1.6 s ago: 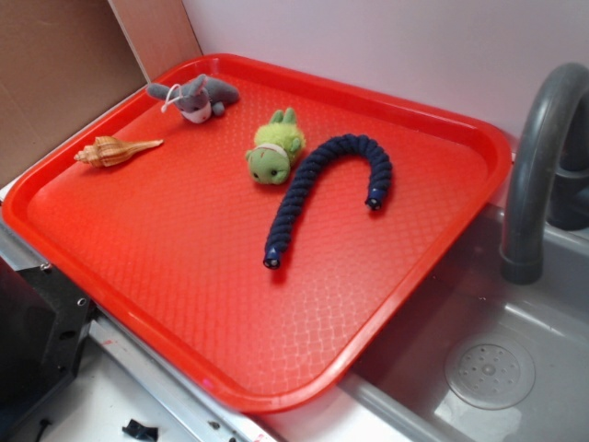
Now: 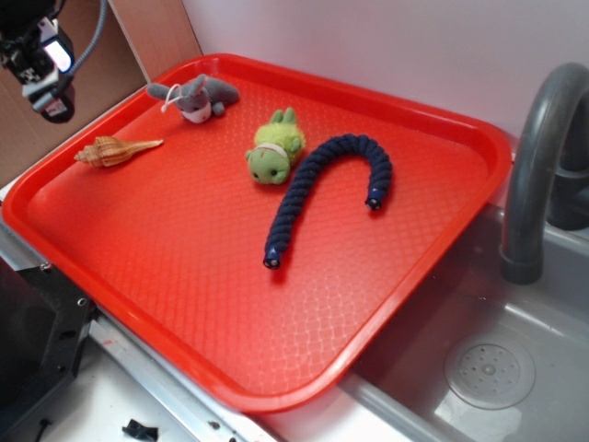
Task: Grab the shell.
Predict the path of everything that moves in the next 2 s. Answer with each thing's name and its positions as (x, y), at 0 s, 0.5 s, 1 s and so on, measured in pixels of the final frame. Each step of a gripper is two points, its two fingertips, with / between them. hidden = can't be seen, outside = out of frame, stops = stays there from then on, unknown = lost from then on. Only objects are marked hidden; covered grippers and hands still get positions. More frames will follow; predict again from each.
robot's right gripper: (76, 64)/(79, 101) (96, 111)/(100, 147) (107, 140)/(112, 175) (111, 149)/(116, 178) (105, 145)/(114, 170)

